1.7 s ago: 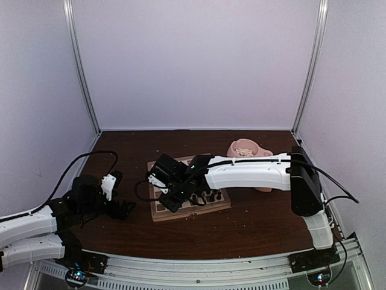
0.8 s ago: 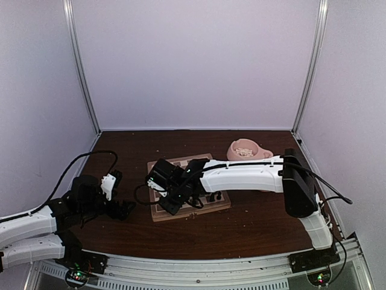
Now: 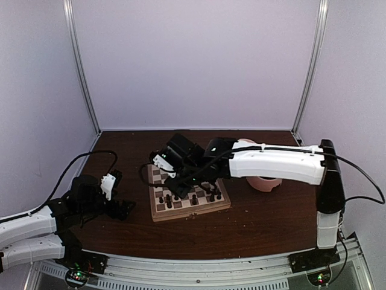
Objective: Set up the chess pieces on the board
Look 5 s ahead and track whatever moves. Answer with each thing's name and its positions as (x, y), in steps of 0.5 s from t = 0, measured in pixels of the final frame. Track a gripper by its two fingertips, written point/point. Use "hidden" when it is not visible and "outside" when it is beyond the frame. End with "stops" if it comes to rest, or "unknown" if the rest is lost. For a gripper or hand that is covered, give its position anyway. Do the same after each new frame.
dark chess pawn: hidden hidden (265, 176) (265, 176) hidden (265, 172) (265, 172) (265, 172) (265, 172) (269, 167) (269, 160)
robot's right gripper: (171, 186)/(178, 178) (242, 153)/(248, 149) (272, 159)/(276, 159) (270, 176)/(274, 176) (268, 177)/(269, 177) (270, 161)/(274, 161) (268, 167)/(271, 166) (267, 166)/(270, 165) (267, 169)/(271, 168) (270, 156)/(273, 155) (267, 153)/(269, 152)

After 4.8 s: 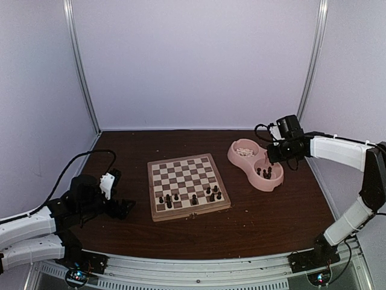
dark chess pawn: (272, 163) (264, 157) (257, 158) (255, 163) (255, 159) (253, 164) (249, 165) hidden hidden (244, 167) hidden
robot's left gripper: (117, 192)/(135, 202) (118, 191)/(136, 202) (134, 173)/(151, 183) (181, 161)/(202, 177) (218, 159)/(235, 173) (235, 157)/(246, 178) (239, 160)/(247, 178) (242, 159)/(248, 172) (246, 166)/(248, 168) (243, 166)/(244, 168) (207, 162)/(208, 163)
robot's right gripper: (269, 155)/(272, 154) (261, 151)/(263, 151) (255, 150)/(257, 151) (259, 153)/(260, 155) (258, 151)/(259, 154) (258, 158)/(258, 161) (252, 160)/(253, 163) (251, 161)/(252, 164) (252, 161)/(252, 165) (255, 162)/(256, 165) (270, 165)/(271, 168)

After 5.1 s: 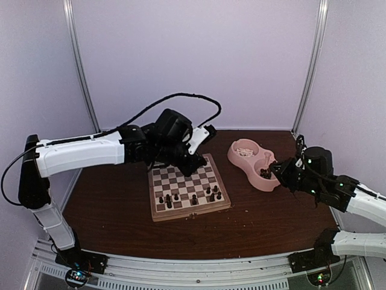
dark chess bishop: (270, 172) (270, 172) (270, 172) (270, 172) (270, 172) (259, 156) (239, 153) (209, 166) (198, 172) hidden hidden
robot's left gripper: (203, 162)/(204, 163) (180, 180)/(181, 181) (184, 190)/(185, 191) (185, 194)/(186, 196) (183, 192)/(187, 197) (177, 177)/(183, 183) (161, 139)/(183, 146) (180, 159)/(192, 155) (192, 171)/(201, 167) (196, 174)/(201, 172) (199, 174)/(201, 173)
robot's right gripper: (270, 166)/(272, 168) (274, 165)/(276, 166) (272, 166)/(274, 168) (271, 167)/(273, 169) (271, 168)/(273, 169) (260, 158)/(262, 158) (241, 159)/(242, 158) (210, 171)/(212, 168) (199, 176)/(201, 173) stops

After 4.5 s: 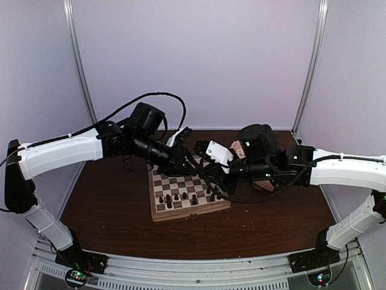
dark chess bishop: hidden hidden (183, 187) (178, 197) (183, 200) (181, 201) (179, 202) stops
robot's left gripper: (197, 174)/(201, 172) (199, 174)/(201, 173) (180, 185)/(182, 185) (176, 194)/(178, 196) (181, 198)/(183, 199) (180, 198)/(182, 200) (177, 198)/(179, 200) (177, 201)/(179, 202) (176, 201)/(179, 203) (175, 198)/(181, 203) (169, 177)/(179, 183)
robot's right gripper: (200, 176)/(202, 173) (201, 179)/(204, 173) (221, 177)/(231, 163) (259, 171)/(273, 165) (259, 177)/(273, 171) (260, 174)/(274, 167) (259, 174)/(273, 167) (259, 174)/(274, 167) (259, 174)/(274, 167) (259, 174)/(273, 167) (265, 154)/(276, 151)

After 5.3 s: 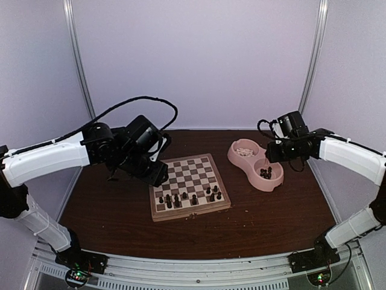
dark chess pawn: (265, 174) (265, 174) (265, 174) (265, 174) hidden (256, 148) (235, 157) (220, 170) (215, 175) stops
dark chess pawn: (268, 176) (268, 176) (268, 176) (268, 176) (272, 166) (259, 161) (247, 164) hidden hidden hidden hidden
robot's left gripper: (155, 173)/(167, 178) (140, 170)/(152, 175) (139, 172)/(151, 177) (139, 172)/(152, 177) (144, 172)/(157, 177) (166, 169)/(178, 172) (199, 166)/(210, 166) (212, 171)/(220, 169) (216, 174)/(219, 173) stops
robot's right gripper: (266, 154)/(274, 153) (261, 167)/(266, 167) (265, 173)/(269, 173) (264, 172)/(267, 171) (268, 158)/(272, 158) (254, 152)/(257, 151) (230, 169)/(232, 166) (219, 181)/(220, 177) (215, 182)/(217, 178) (215, 181)/(217, 177) (215, 186)/(222, 171)

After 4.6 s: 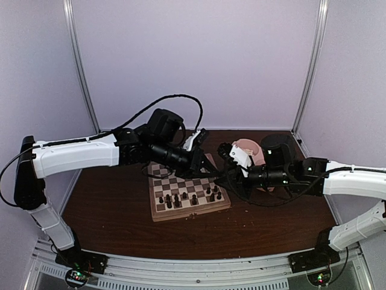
dark chess pawn: (215, 175) (215, 175) (216, 174) (217, 171) (217, 169) (201, 170) (175, 180) (187, 184) (191, 188) (192, 191) (193, 192)
dark chess pawn: hidden hidden (222, 179) (223, 177) (223, 175) (222, 176) (228, 182) (230, 184) (234, 179) stops
robot's left gripper: (216, 175)/(217, 174) (215, 174)/(217, 174) (211, 169)/(212, 168) (212, 168)/(213, 167) (213, 166)/(213, 165) (200, 167)/(201, 167) (172, 175)/(174, 176) (189, 180)/(190, 181) (192, 186)/(193, 187) (192, 190)/(194, 191) (193, 190)/(195, 191)
robot's right gripper: (214, 183)/(218, 175) (220, 187)/(227, 171) (228, 184)/(234, 172) (226, 182)/(229, 175) (226, 181)/(227, 177) (226, 181)/(228, 179) (233, 186)/(234, 185) (233, 191)/(234, 190) (239, 184)/(241, 182) stops

